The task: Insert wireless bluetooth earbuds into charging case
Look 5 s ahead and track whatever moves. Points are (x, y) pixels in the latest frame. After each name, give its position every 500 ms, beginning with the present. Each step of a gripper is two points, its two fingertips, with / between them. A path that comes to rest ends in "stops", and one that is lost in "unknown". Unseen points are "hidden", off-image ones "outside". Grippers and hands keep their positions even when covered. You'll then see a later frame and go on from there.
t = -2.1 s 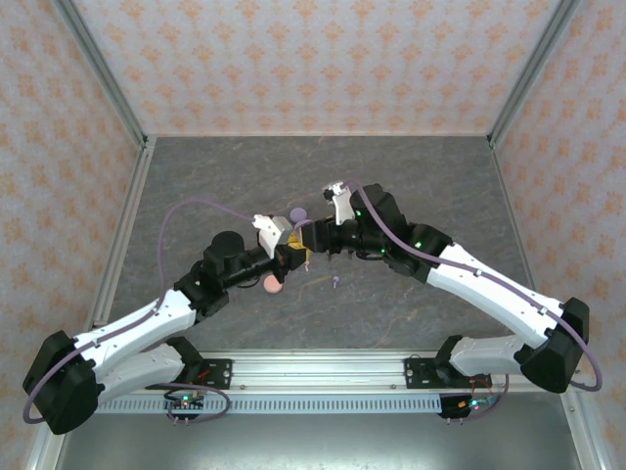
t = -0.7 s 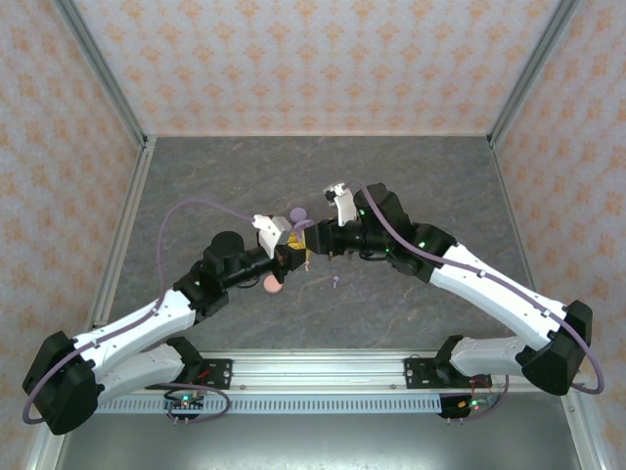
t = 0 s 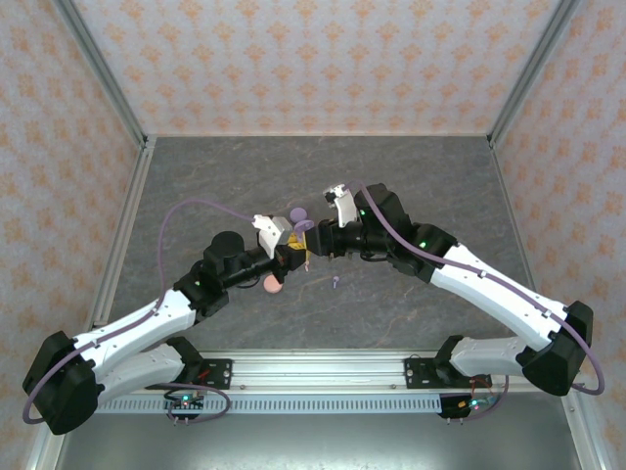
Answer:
purple charging case: (304, 230) (303, 229) (305, 229) (305, 229) (305, 229) (305, 229) (304, 229) (304, 229) (302, 229) (295, 232) (291, 234)
purple earbud: (305, 229) (305, 229) (307, 229) (307, 229) (307, 229) (307, 229) (306, 229) (305, 229) (304, 229) (297, 232) (293, 234)
robot's left gripper: (309, 239)/(312, 243) (309, 238)/(312, 242) (308, 238)/(312, 242) (309, 238)/(312, 242) (309, 238)/(312, 242) (309, 238)/(312, 242) (309, 238)/(312, 242) (309, 238)/(312, 242) (306, 236)/(309, 241) (297, 239)/(300, 243) (294, 240)/(297, 245)
robot's right gripper: (301, 241)/(310, 233) (301, 245)/(309, 237) (297, 254)/(305, 245) (307, 242)/(318, 231) (302, 244)/(314, 232) (300, 249)/(311, 237) (296, 249)/(307, 237) (292, 247)/(302, 236) (328, 227)/(342, 217) (342, 253)/(358, 251) (330, 278)/(343, 277)

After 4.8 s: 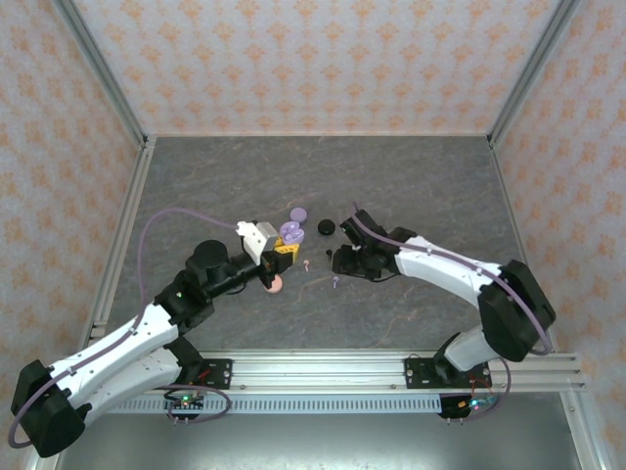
purple charging case: (291, 234) (291, 234) (291, 234) (291, 234) (301, 233) (304, 231) stops
purple earbud: (293, 234) (293, 234) (293, 234) (293, 234) (303, 233) (306, 232) stops
purple earbud: (335, 281) (335, 281) (335, 281) hidden hidden hidden hidden hidden hidden hidden (312, 232)
robot's left gripper: (294, 240)/(298, 245) (294, 242)/(297, 247) (294, 242)/(297, 247) (294, 242)/(298, 246) (304, 240)/(307, 244) (310, 238)/(313, 242) stops
robot's right gripper: (335, 270)/(350, 269) (326, 280)/(338, 280) (329, 282)/(336, 281) (329, 266)/(334, 266) (339, 224)/(343, 222) (315, 227)/(319, 225) (310, 226)/(314, 224) (310, 226)/(314, 223) (308, 229)/(312, 227) (302, 227)/(313, 220) (312, 226)/(324, 218)

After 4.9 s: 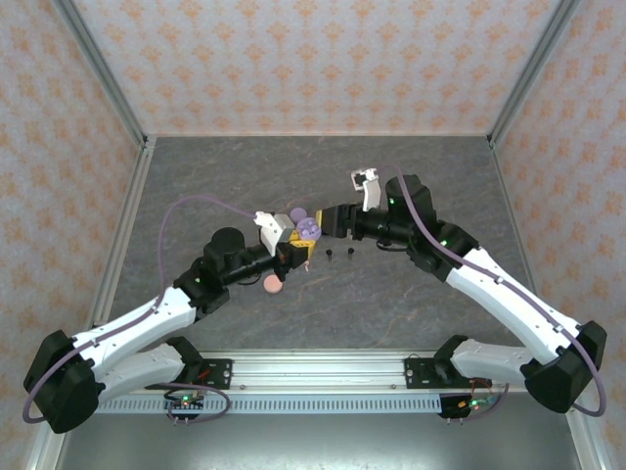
purple charging case: (308, 229) (310, 232) (311, 235) (307, 230) (292, 218) (281, 216) hidden hidden hidden (281, 219) (281, 219)
robot's left gripper: (312, 237)/(315, 241) (313, 238)/(316, 242) (316, 239)/(319, 244) (316, 238)/(319, 242) (297, 222)/(300, 224) (282, 224)/(286, 224) (279, 225)/(288, 225) (262, 215)/(278, 215) (223, 199)/(247, 194) (186, 223)/(207, 205) (187, 222)/(208, 204)
robot's right gripper: (316, 220)/(329, 212) (300, 232)/(309, 224) (309, 235)/(317, 223) (325, 226)/(341, 215) (355, 221)/(386, 217) (354, 226)/(385, 225) (356, 229)/(388, 229) (350, 240)/(382, 233) (301, 274)/(324, 254) (271, 293)/(285, 270) (266, 298)/(277, 276)

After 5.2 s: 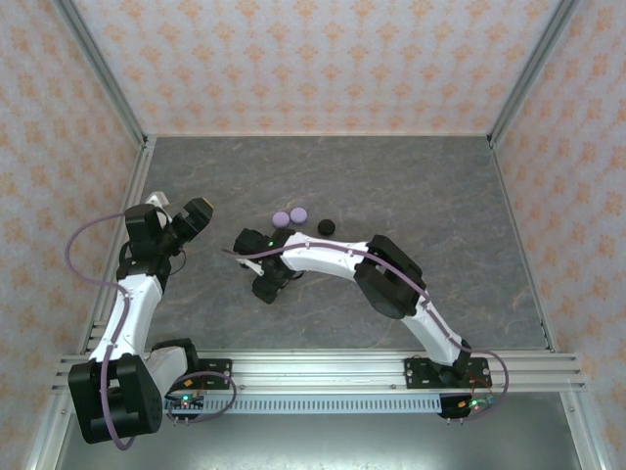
pink charging case: hidden hidden (305, 225) hidden hidden hidden hidden (321, 233) (320, 233) (316, 234) (298, 242)
robot's left gripper: (187, 222)/(208, 204) (191, 220)/(212, 204) (242, 216)/(259, 212) (291, 213)/(301, 221) (311, 222)/(317, 227) (315, 226)/(318, 228) (312, 227)/(315, 230) (316, 236)/(318, 240) (318, 240)/(319, 244) (313, 241)/(314, 245) (283, 250)/(285, 255)
robot's right gripper: (268, 298)/(277, 279) (271, 294)/(278, 281) (300, 236)/(309, 220) (311, 233)/(318, 215) (311, 232)/(317, 214) (312, 233)/(318, 214) (323, 250)/(342, 207) (326, 244)/(351, 213) (326, 230)/(353, 203) (333, 225)/(360, 200) (321, 234)/(336, 228)

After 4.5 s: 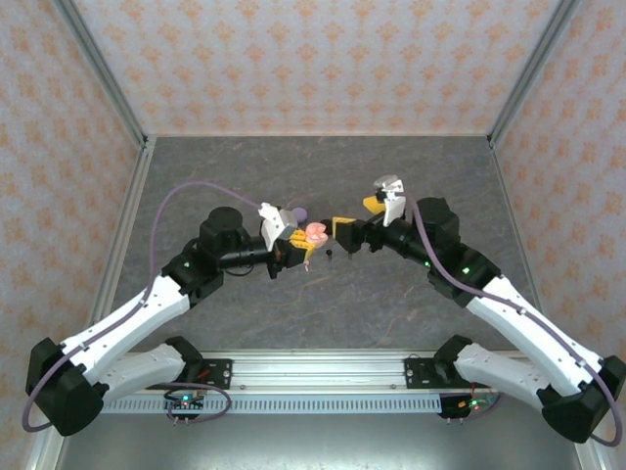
pink charging case: (316, 234) (298, 242) (279, 251) (276, 252) (277, 252) (278, 252) (288, 246) (297, 241) (307, 236) stops
robot's left gripper: (312, 241)/(314, 245) (283, 251)/(285, 255) (271, 261)/(273, 266) (274, 260)/(276, 265) (274, 260)/(276, 265) (274, 260)/(276, 265) (280, 254)/(282, 259) (296, 241)/(298, 245) (307, 241)/(309, 245) stops
robot's right gripper: (334, 225)/(360, 200) (320, 234)/(335, 229) (277, 255)/(287, 251) (279, 262)/(287, 258) (280, 262)/(286, 259) (282, 263)/(285, 261) (298, 242)/(301, 241) (323, 216)/(325, 213) (300, 230)/(302, 227) stops

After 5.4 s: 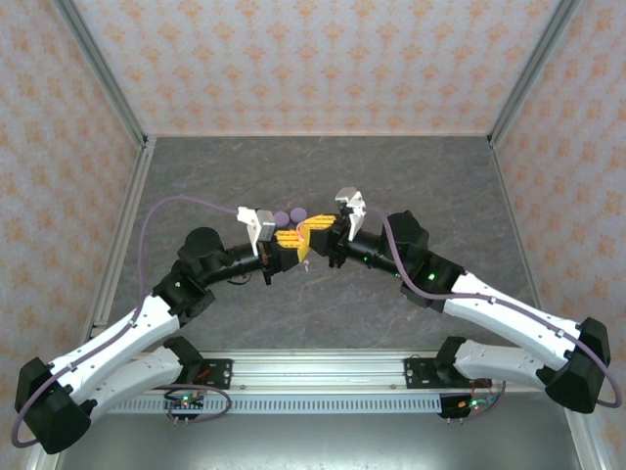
pink charging case: (306, 234) (306, 234) (305, 238) (304, 242) (301, 244) (297, 246) (298, 246) (298, 246) (299, 245) (309, 243) (311, 241)
robot's left gripper: (307, 240)/(308, 243) (307, 241)/(309, 244) (307, 238)/(308, 242) (301, 249)/(303, 253) (293, 254)/(294, 258) (293, 254)/(295, 258) (294, 253)/(296, 257) (294, 253)/(296, 257) (295, 252)/(297, 256) (306, 249)/(309, 253) (309, 246)/(311, 250)
robot's right gripper: (301, 231)/(304, 227) (301, 234)/(304, 228) (298, 232)/(305, 219) (331, 211)/(346, 205) (310, 246)/(321, 243) (297, 259)/(308, 255) (299, 265)/(307, 262) (301, 264)/(306, 263) (312, 232)/(316, 231) (325, 213)/(330, 210) (313, 220)/(318, 218)

